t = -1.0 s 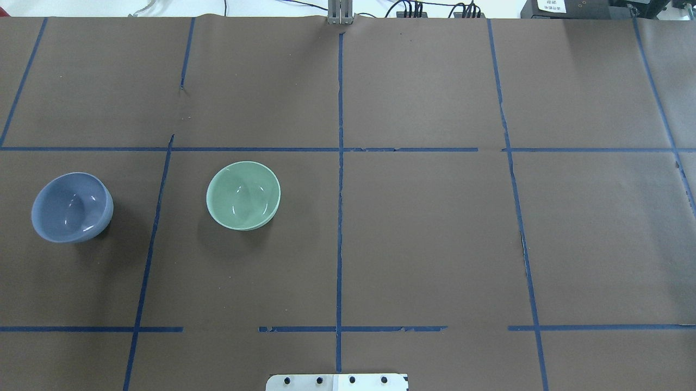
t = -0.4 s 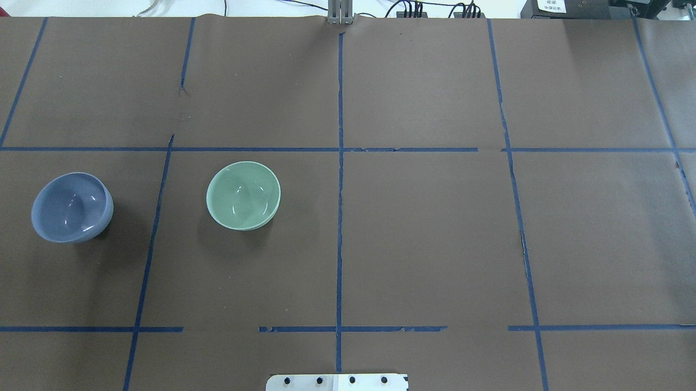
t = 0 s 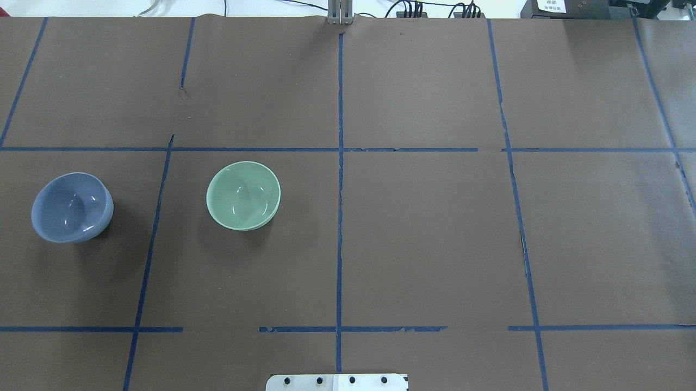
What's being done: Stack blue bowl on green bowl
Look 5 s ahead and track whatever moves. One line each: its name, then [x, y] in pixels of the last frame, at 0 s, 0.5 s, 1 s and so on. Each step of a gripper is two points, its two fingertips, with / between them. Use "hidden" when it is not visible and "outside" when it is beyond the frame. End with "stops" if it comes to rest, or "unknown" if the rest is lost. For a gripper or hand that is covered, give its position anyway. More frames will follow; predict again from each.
blue bowl: [72, 207] [72, 207] [72, 207] [72, 207] [75, 207] [46, 196] [15, 161] [59, 148] [166, 166] [217, 180] [237, 187]
black robot gripper: outside [13, 176]/[0, 178] [42, 195]/[14, 196] [59, 206]/[27, 207] [50, 206]/[42, 207] [18, 192]/[10, 194] outside [55, 149]/[47, 151] [133, 172]/[126, 173] [186, 186]/[180, 187] [208, 192]/[202, 192]

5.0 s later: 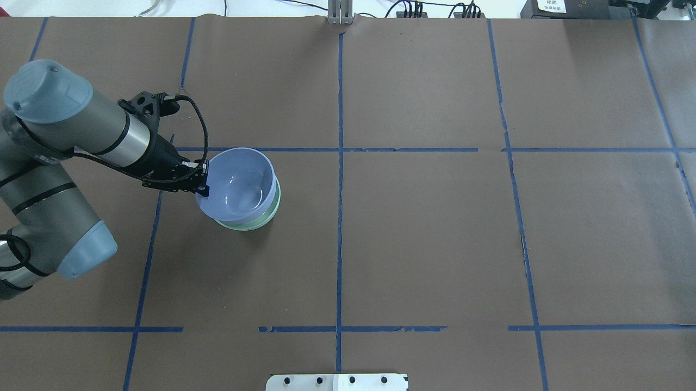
black robot gripper: [208, 192]/[202, 192] [211, 192]/[205, 193] [222, 188]/[187, 194] [197, 158]/[154, 162] [104, 102]/[57, 97] outside outside outside outside outside outside

